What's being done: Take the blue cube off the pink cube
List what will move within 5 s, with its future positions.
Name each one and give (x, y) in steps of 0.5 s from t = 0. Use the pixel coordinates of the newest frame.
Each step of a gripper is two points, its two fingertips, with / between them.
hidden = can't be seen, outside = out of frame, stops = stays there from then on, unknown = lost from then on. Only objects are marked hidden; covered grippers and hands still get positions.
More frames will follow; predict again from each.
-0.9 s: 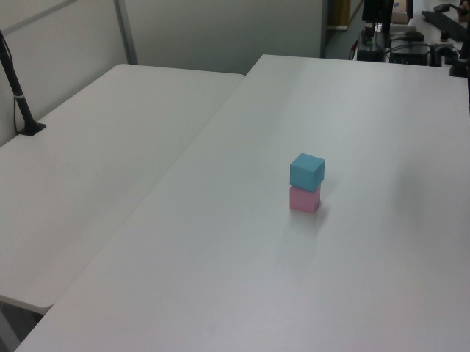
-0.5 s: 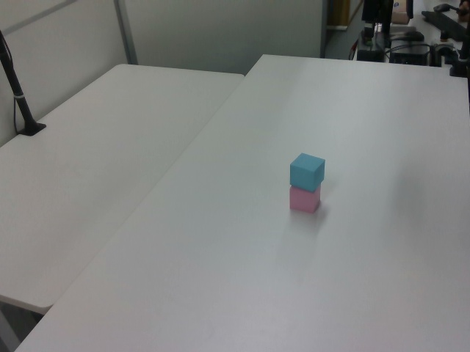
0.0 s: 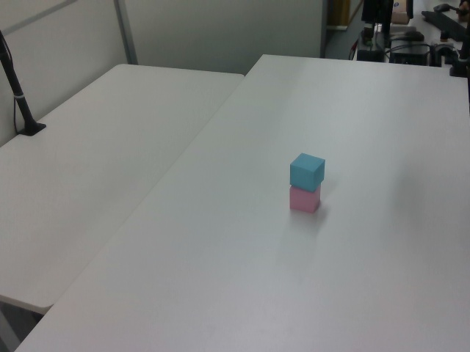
blue cube: (307, 172) (307, 172) (307, 172) (307, 172) (307, 172) (307, 172) (307, 172) (306, 172) (321, 151) (357, 130) (388, 131)
gripper: (379, 25)/(368, 38) (379, 25)/(368, 38) (365, 43)/(365, 57) (339, 94)/(334, 107) (319, 137)/(306, 151) (317, 150)/(303, 165) (313, 156)/(297, 172) (309, 163)/(299, 173) (317, 148)/(310, 157) (355, 111)/(352, 119) (388, 122)/(388, 131)

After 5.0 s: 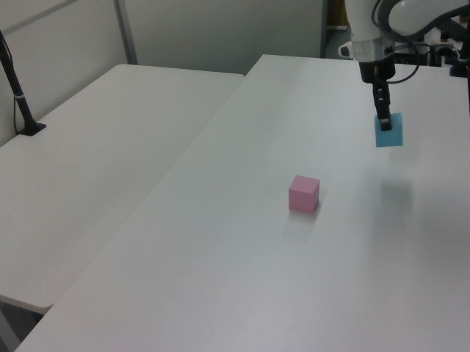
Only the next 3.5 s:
blue cube: (389, 130) (381, 142) (375, 155) stops
gripper: (386, 122)/(386, 130) (379, 134)/(378, 142) (372, 139)/(370, 155) (370, 111)/(367, 127) (374, 60)/(364, 73) (378, 37)/(373, 51) stops

